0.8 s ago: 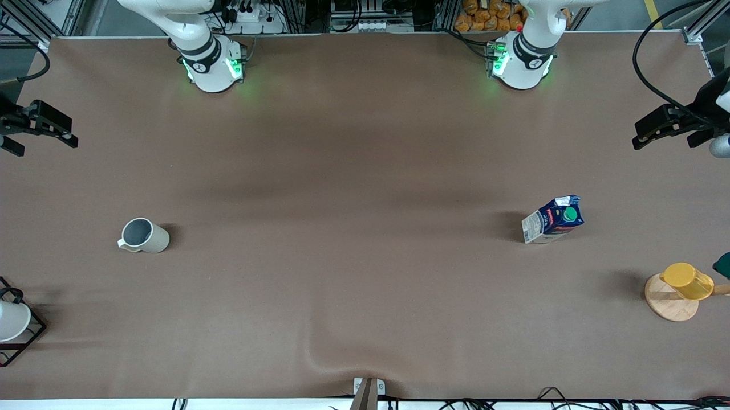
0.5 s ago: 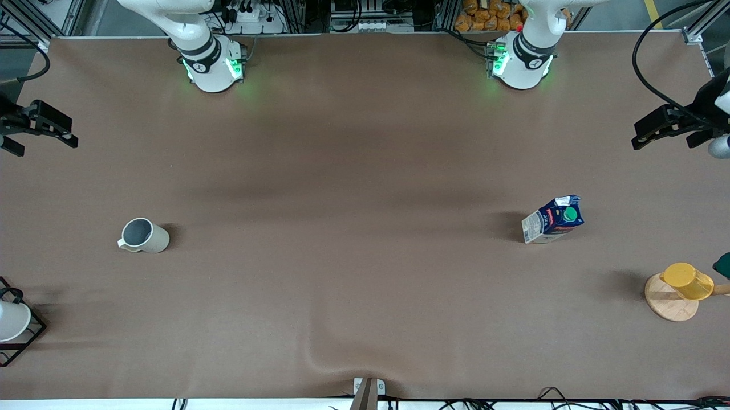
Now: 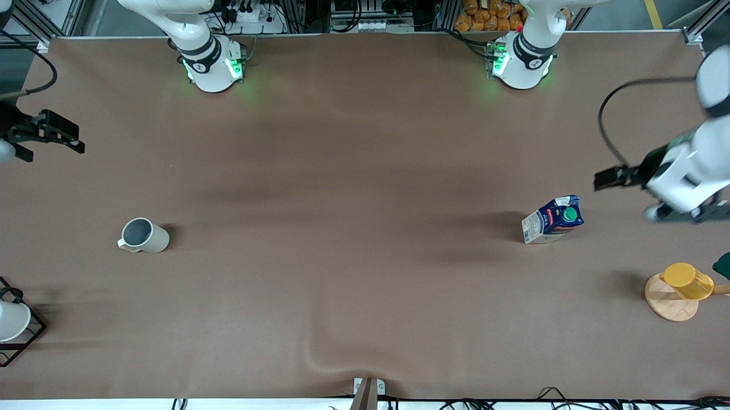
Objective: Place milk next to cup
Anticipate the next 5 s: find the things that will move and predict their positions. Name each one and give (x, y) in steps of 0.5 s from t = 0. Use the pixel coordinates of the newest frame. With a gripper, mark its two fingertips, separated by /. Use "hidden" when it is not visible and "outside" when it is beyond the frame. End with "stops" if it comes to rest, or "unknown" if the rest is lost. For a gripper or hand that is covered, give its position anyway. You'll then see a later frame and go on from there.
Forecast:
grey mug: (144, 236) (144, 236) (144, 236) (144, 236) (148, 237) (153, 238) (174, 236) (231, 232) (288, 229) (344, 227) (369, 227)
blue and white milk carton: (552, 220) (552, 220) (552, 220) (552, 220) (552, 220) (553, 222) (556, 225) (557, 219) (558, 214) (551, 210) (537, 207)
robot's left gripper: (596, 188)/(638, 186) (565, 204)/(602, 203) (554, 207)/(589, 206) (551, 210)/(586, 209) (552, 212)/(579, 211) (558, 213)/(573, 213) (565, 218)/(579, 218) (573, 204)/(589, 204) (567, 200)/(583, 201) (561, 199)/(577, 199) (541, 196)/(556, 195)
robot's right gripper: (35, 158)/(83, 150) (60, 192)/(101, 186) (72, 218)/(109, 215) (77, 227)/(112, 224) (101, 239)/(129, 237) (126, 239)/(137, 239) (129, 233)/(139, 234) (179, 224)/(190, 227) (261, 212)/(271, 219) (339, 211)/(347, 217) (352, 211)/(361, 217)

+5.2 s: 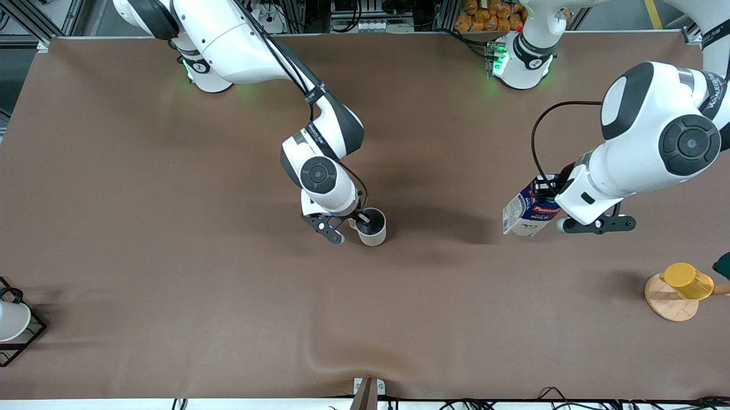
blue and white milk carton: (532, 206) (500, 198) (469, 191) (438, 185) (410, 189) (382, 192) stops
robot's left gripper: (537, 195)/(553, 194) (525, 191)/(541, 190) (487, 179)/(503, 180) (432, 157)/(447, 160) (390, 161)/(403, 166) (381, 176)/(394, 180) (381, 179)/(393, 183) (372, 177)/(401, 186) (371, 174)/(406, 184) (487, 186)/(533, 188) (585, 183)/(633, 179)
robot's right gripper: (352, 211)/(361, 217) (337, 206)/(360, 223) (278, 208)/(306, 229) (168, 223)/(201, 238) (88, 226)/(125, 233) (54, 201)/(93, 209) (56, 165)/(95, 171) (65, 157)/(104, 162) (57, 153)/(99, 157) (57, 149)/(101, 155) (51, 148)/(96, 154)

